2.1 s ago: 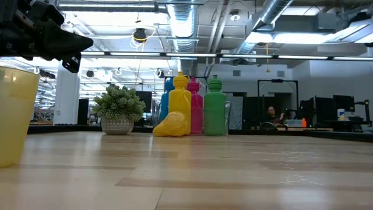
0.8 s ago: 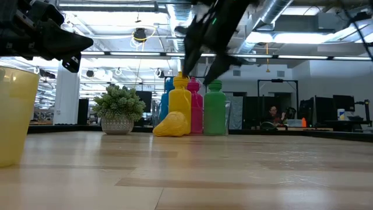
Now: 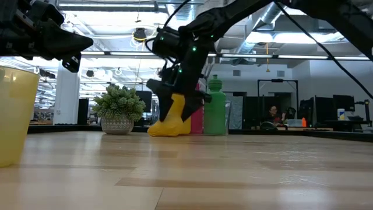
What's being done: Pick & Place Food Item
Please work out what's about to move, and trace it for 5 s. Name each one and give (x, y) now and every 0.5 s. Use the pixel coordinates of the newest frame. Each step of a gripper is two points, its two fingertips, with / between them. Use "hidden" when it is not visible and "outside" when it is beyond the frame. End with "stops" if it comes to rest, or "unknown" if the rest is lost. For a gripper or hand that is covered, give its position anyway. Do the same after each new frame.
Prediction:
yellow toy chicken drumstick: (167, 125) (164, 125) (158, 120) hidden hidden hidden hidden hidden hidden hidden hidden
robot's right gripper: (163, 123)/(182, 124) (168, 128)/(180, 128) (168, 125)/(178, 126) outside outside outside outside outside outside outside outside

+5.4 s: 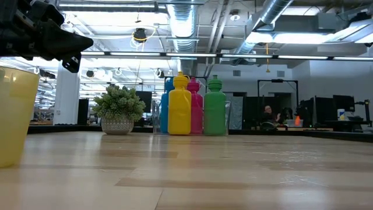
robot's right gripper: outside outside outside outside (298, 35)/(298, 35) (301, 50)/(301, 50) stops

